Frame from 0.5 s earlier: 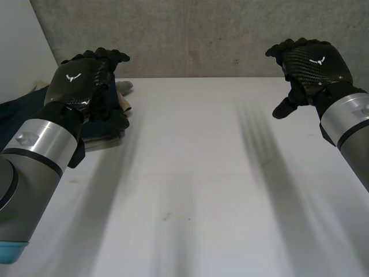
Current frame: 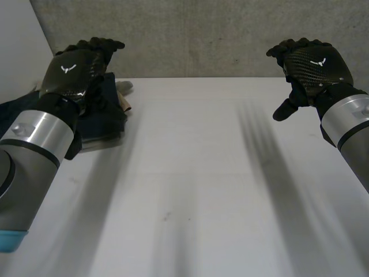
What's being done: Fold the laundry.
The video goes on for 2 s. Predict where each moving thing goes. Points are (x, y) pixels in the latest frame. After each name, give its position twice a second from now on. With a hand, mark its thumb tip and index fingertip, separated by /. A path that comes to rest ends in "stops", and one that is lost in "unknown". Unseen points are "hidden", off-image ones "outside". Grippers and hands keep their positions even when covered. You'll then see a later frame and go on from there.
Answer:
dark navy shorts: (61, 115) (123, 140) (186, 166) (223, 181) (221, 181)
left robot hand: (124, 118)/(123, 46) (166, 124)/(173, 70) (208, 130)/(223, 94) (214, 149)/(232, 120) (167, 188)/(181, 150)
right robot hand: (275, 118)/(267, 54) (280, 116)/(273, 52) (286, 113)/(279, 50) (289, 125)/(279, 67) (290, 158)/(269, 113)

